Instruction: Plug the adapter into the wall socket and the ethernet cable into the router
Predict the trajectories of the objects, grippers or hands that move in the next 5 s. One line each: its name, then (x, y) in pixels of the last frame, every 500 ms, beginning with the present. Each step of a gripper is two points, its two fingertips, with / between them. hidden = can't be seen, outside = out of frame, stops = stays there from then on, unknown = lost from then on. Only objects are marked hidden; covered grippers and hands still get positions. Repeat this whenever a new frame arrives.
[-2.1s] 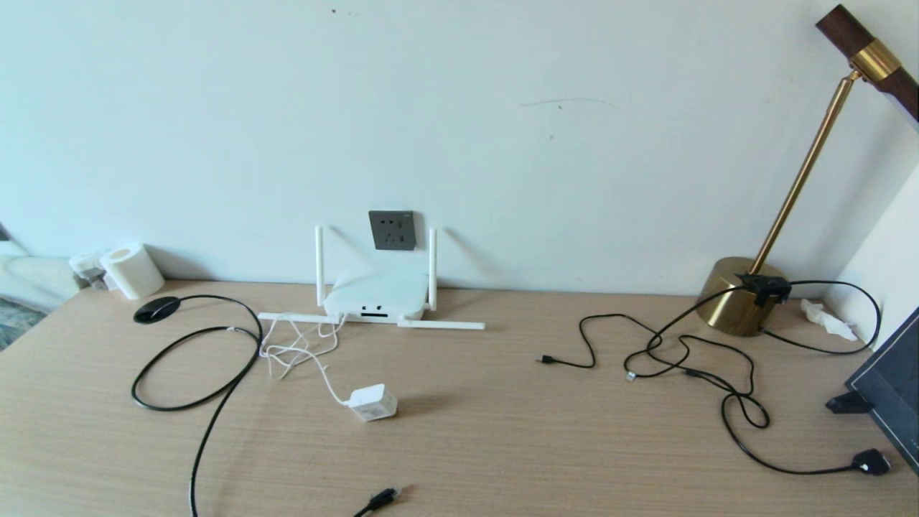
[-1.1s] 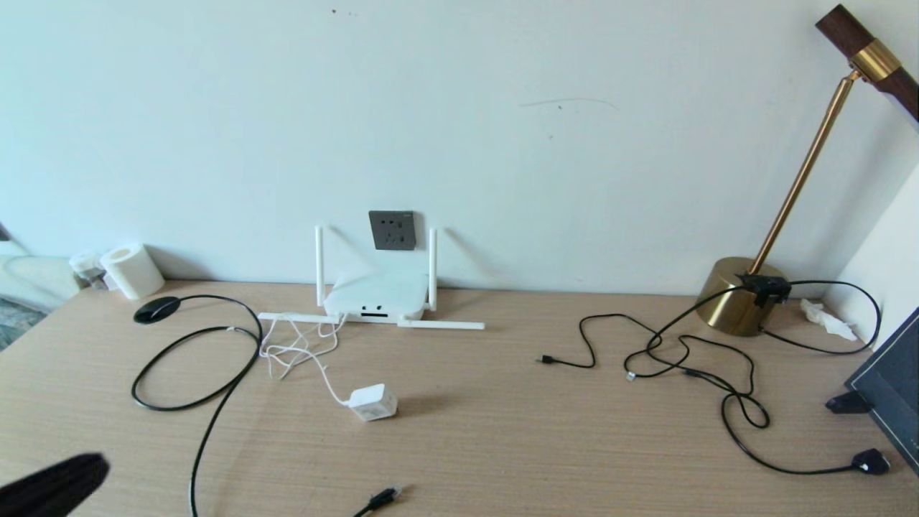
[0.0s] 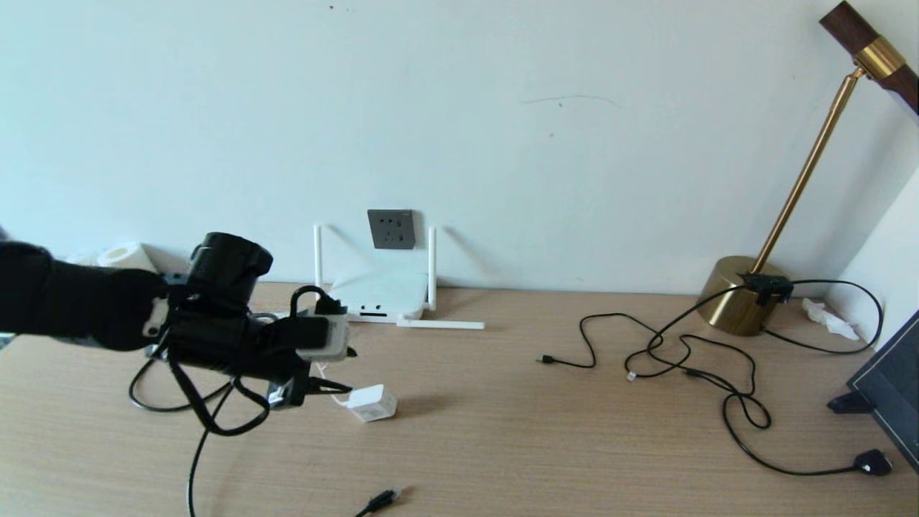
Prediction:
white power adapter: (372, 402) (372, 402) (372, 402) (372, 402) (372, 402) (372, 402) (372, 402) (372, 402) (375, 397) (379, 371) (362, 325)
robot's left gripper: (359, 348)/(355, 379) (362, 337)/(347, 390) (384, 348)/(368, 408) (389, 358)/(374, 420) (394, 365)/(380, 427) (395, 368)/(382, 429) (398, 367)/(385, 429) (400, 377)/(393, 412) (396, 390)/(393, 408) (400, 353)/(398, 371) (355, 266)/(365, 278)

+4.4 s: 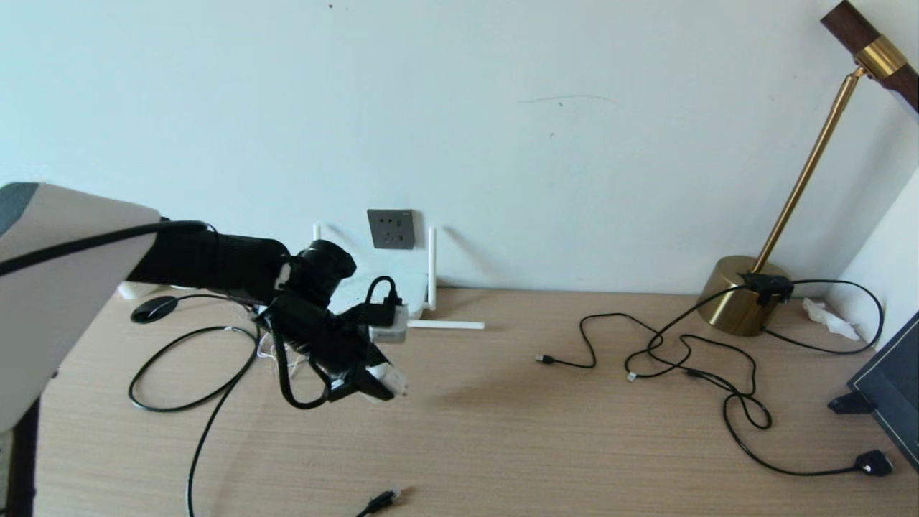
white power adapter: (382, 381) (365, 334) (349, 287) (334, 244) (350, 243) (367, 242) (377, 243) (378, 245) (378, 240) stops
robot's left gripper: (404, 368)/(402, 386) (365, 284)/(372, 299) (329, 191)/(344, 180) (336, 226)/(351, 223) (358, 222)/(374, 223) (382, 224)/(398, 226) (392, 226)/(407, 228) (391, 226)/(406, 228) (391, 221)/(406, 223) stops

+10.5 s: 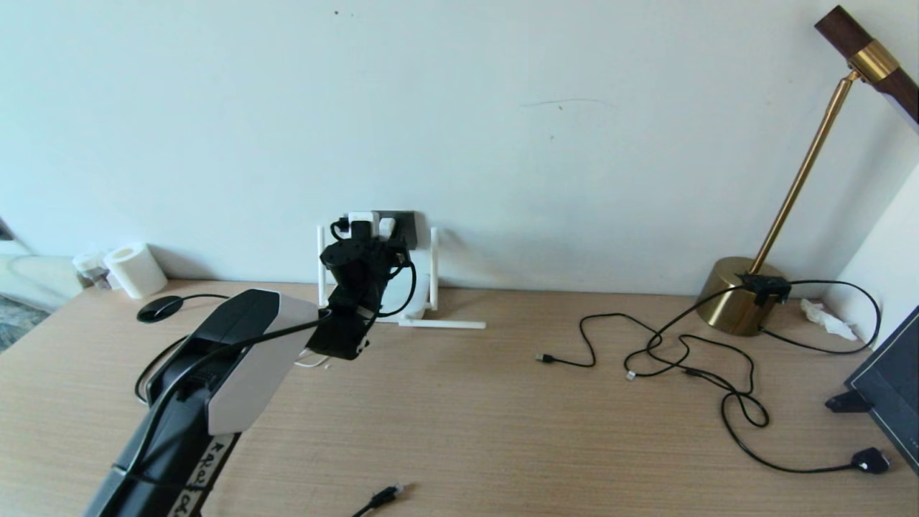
robot's left gripper: (400, 224)/(415, 224) (399, 226)/(417, 227) (391, 225)/(425, 227) (379, 235)/(424, 237) (360, 235)/(413, 241) (330, 249)/(392, 264) (308, 364)/(350, 436) (303, 420)/(326, 516) (301, 436)/outside (308, 450)/outside (338, 424)/(335, 516)

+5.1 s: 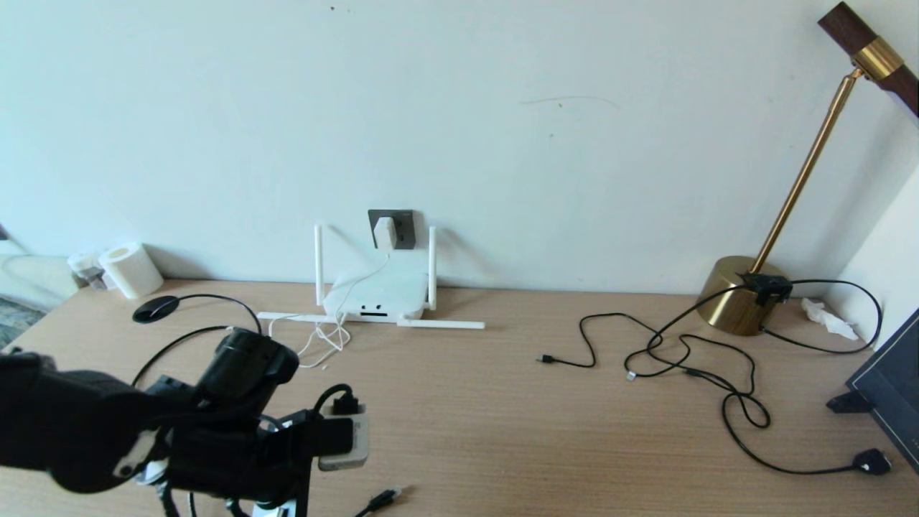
black ethernet cable: (230, 391) (230, 391) (230, 391) (230, 391) (230, 391) (235, 384) (241, 376) (260, 328) (283, 298) (312, 295) (343, 289)
robot's left gripper: (342, 425)/(339, 516) (369, 441)/outside (367, 462)/outside (364, 468)/outside (363, 484)/outside (360, 514)/outside (378, 454)/(378, 457) (416, 275)/(417, 278) (437, 210)/(439, 212) (497, 217)/(498, 220) (555, 235)/(556, 239)
robot's right gripper: outside outside outside outside outside outside outside outside (857, 339)/(855, 341) (734, 252)/(719, 286) (736, 228)/(710, 273)

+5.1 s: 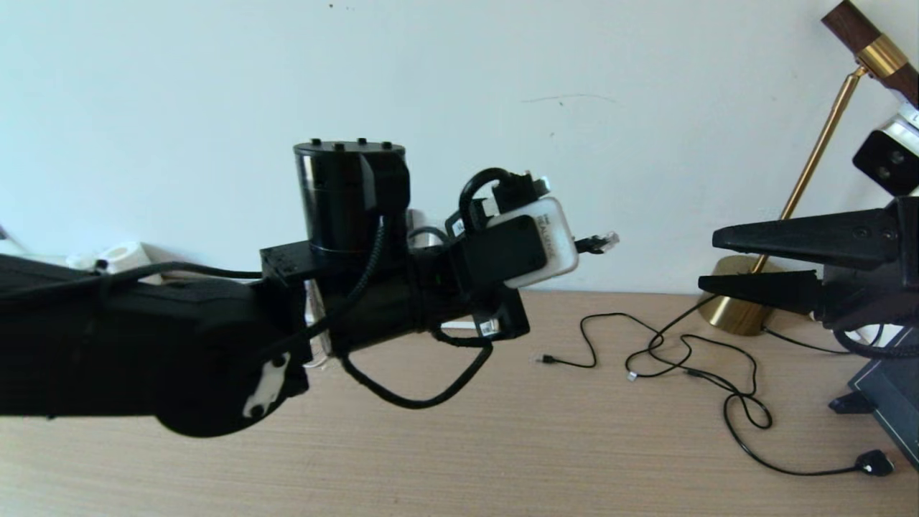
black ethernet cable: (352, 287) (359, 290) (360, 296) (362, 303) (378, 313) (391, 319) (384, 318) (377, 318) (380, 321) (388, 328) (388, 332)
robot's left gripper: (572, 241)/(573, 244) (566, 239)/(567, 243) (551, 237)/(552, 240) (547, 241)/(549, 244) (596, 280)/(597, 284) (625, 304)/(626, 308) (599, 325)/(600, 329) (593, 306)/(593, 310) (598, 314)/(599, 317) (609, 325)/(610, 328) (608, 333)/(609, 337)
robot's right gripper: (739, 227)/(712, 274) (738, 231)/(710, 280) (733, 239)/(708, 286) (733, 240)/(708, 287) (723, 242)/(702, 290) (692, 262)/(685, 304) (640, 289)/(668, 311) (635, 311)/(663, 329) (627, 309)/(656, 327) (617, 312)/(649, 329) (624, 317)/(641, 325)

